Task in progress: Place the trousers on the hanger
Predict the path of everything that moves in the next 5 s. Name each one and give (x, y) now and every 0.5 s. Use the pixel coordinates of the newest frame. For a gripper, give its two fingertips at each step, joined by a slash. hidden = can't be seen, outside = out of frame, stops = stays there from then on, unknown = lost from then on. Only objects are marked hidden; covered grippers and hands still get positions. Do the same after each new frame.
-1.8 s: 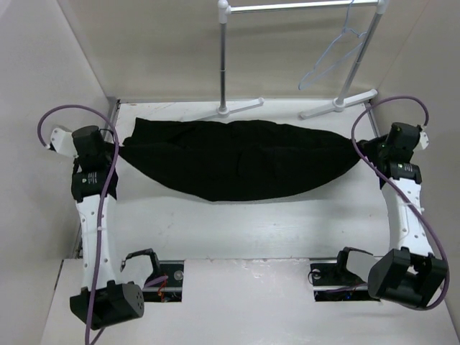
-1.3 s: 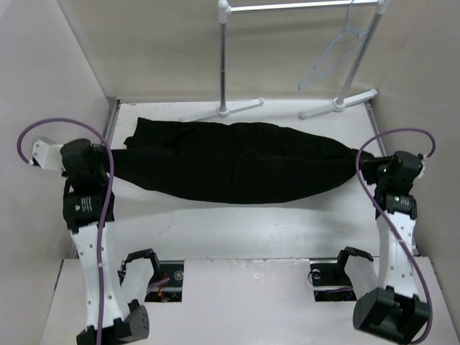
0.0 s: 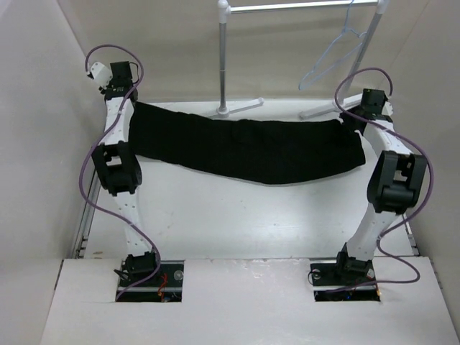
black trousers: (247, 147) (248, 148) (248, 148) (248, 148) (248, 148) (243, 149) (238, 174) (237, 180) (240, 181) (293, 176) (275, 180)
robot's left gripper: (120, 99)/(123, 95) (116, 152)/(124, 138) (128, 165)/(130, 150) (129, 145)/(130, 133) (133, 140)/(133, 139) (112, 140)/(113, 138) (104, 188)/(104, 186) (103, 176)/(109, 156) (141, 173)/(152, 157) (178, 159)/(193, 146) (154, 158)/(167, 143)
robot's right gripper: (341, 117)/(344, 122) (336, 129)/(336, 129) (319, 159)/(325, 167) (317, 158)/(324, 168) (339, 158)/(347, 175) (354, 160)/(354, 160) (353, 179)/(353, 180) (357, 169)/(363, 188) (351, 173)/(352, 174) (405, 123)/(405, 125) (281, 117)/(282, 117)

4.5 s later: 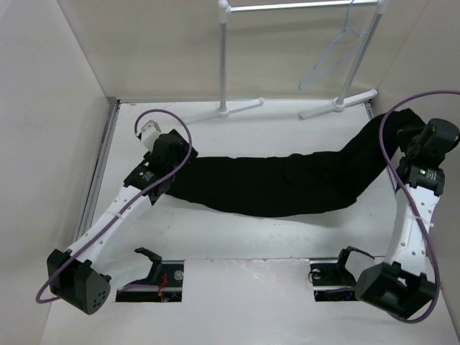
black trousers: (293, 176) (276, 180) (243, 183) (234, 184) (234, 184) (235, 183) (227, 175) (218, 183) stops
robot's left gripper: (176, 160)/(191, 148) (157, 157)/(170, 142) (136, 173)/(146, 156) (182, 178)/(192, 170) (181, 191)/(189, 181) (185, 181)/(187, 179) (178, 136)/(180, 135) (147, 192)/(150, 187) (166, 157)/(179, 146) (255, 150)/(269, 147) (252, 155)/(264, 151)
robot's right gripper: (405, 126)/(405, 127) (291, 115)/(293, 116) (183, 184)/(204, 184) (261, 165)/(266, 167) (266, 180)/(271, 182) (272, 180)/(284, 186) (280, 176)/(294, 184) (279, 178)/(290, 184) (270, 178)/(278, 181) (274, 191)/(275, 192) (279, 204)/(284, 205)

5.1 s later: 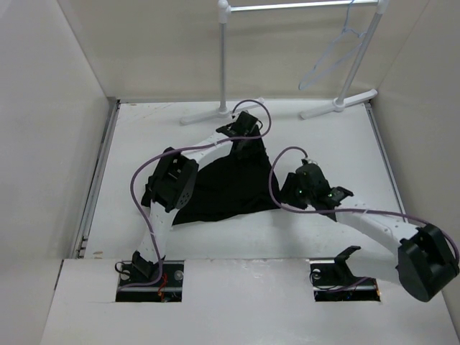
robot's left gripper: (252, 156)/(264, 152) (254, 156)/(265, 151) (255, 155)/(268, 150) (247, 139)/(261, 131) (211, 180)/(224, 172) (182, 208)/(193, 198) (171, 206)/(181, 196) (191, 182)/(193, 180) (192, 178)/(197, 174) stops
robot's right gripper: (276, 198)/(285, 201) (272, 191)/(273, 192) (277, 201)/(283, 203) (252, 182)/(253, 182) (251, 203)/(255, 206) (256, 155)/(256, 155) (257, 151)/(267, 160) (310, 67)/(312, 69) (318, 55)/(327, 63) (311, 60)/(315, 63) (307, 60)/(308, 61)

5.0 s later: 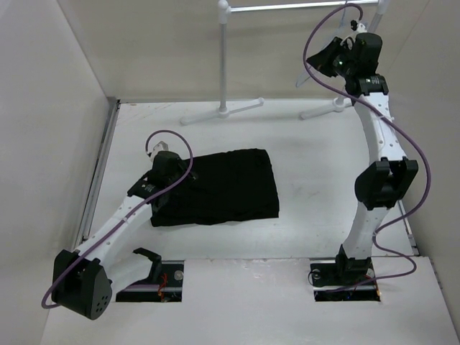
black trousers: (214, 188) (214, 188) (214, 188) (214, 188) (214, 188) (214, 188) (214, 188) (214, 188) (214, 188) (214, 188) (229, 186)
light blue wire hanger: (330, 50) (320, 76) (298, 122) (291, 148) (289, 157) (291, 169) (281, 178) (276, 177) (275, 177) (271, 180) (234, 182)
robot's left gripper: (191, 180)/(197, 175) (198, 144)/(208, 136) (259, 122)/(273, 119) (284, 140)/(297, 140) (294, 139)/(295, 139) (288, 153)/(289, 152) (269, 163)/(270, 163) (262, 164)/(263, 163) (263, 165)/(264, 165) (256, 171)/(258, 170) (222, 170)/(223, 169)
robot's right gripper: (308, 60)/(308, 60) (304, 83)/(304, 83) (281, 145)/(281, 145) (277, 169)/(277, 169) (278, 175)/(279, 175) (297, 174)/(298, 174) (282, 175)/(287, 179) (274, 178)/(281, 182) (268, 172)/(278, 176) (268, 180)/(268, 180) (282, 166)/(282, 166)

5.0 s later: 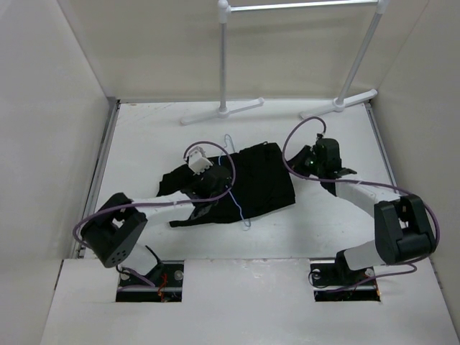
black trousers: (229, 186) (230, 187) (237, 180) (261, 170) (246, 174) (248, 168) (260, 153) (294, 91) (298, 80) (305, 85) (313, 87)
light blue wire hanger: (232, 182) (226, 188) (236, 167) (249, 151) (250, 154) (249, 150) (261, 123) (295, 54) (306, 44) (313, 48) (319, 52)
robot's left gripper: (222, 170)/(223, 169) (219, 173)/(220, 173) (234, 147)/(236, 147) (243, 111)/(245, 111) (252, 127)/(254, 127) (250, 125)/(259, 125) (204, 110)/(237, 106) (162, 183)/(187, 171) (165, 189)/(188, 176) (168, 185)/(190, 171) (167, 184)/(189, 170)
robot's right gripper: (282, 166)/(282, 166) (286, 174)/(287, 175) (288, 164)/(299, 173) (286, 143)/(295, 143) (237, 168)/(247, 165) (235, 161)/(235, 161) (248, 138)/(248, 138) (281, 52)/(281, 52) (294, 45)/(294, 45) (300, 58)/(300, 58) (302, 45)/(312, 58)

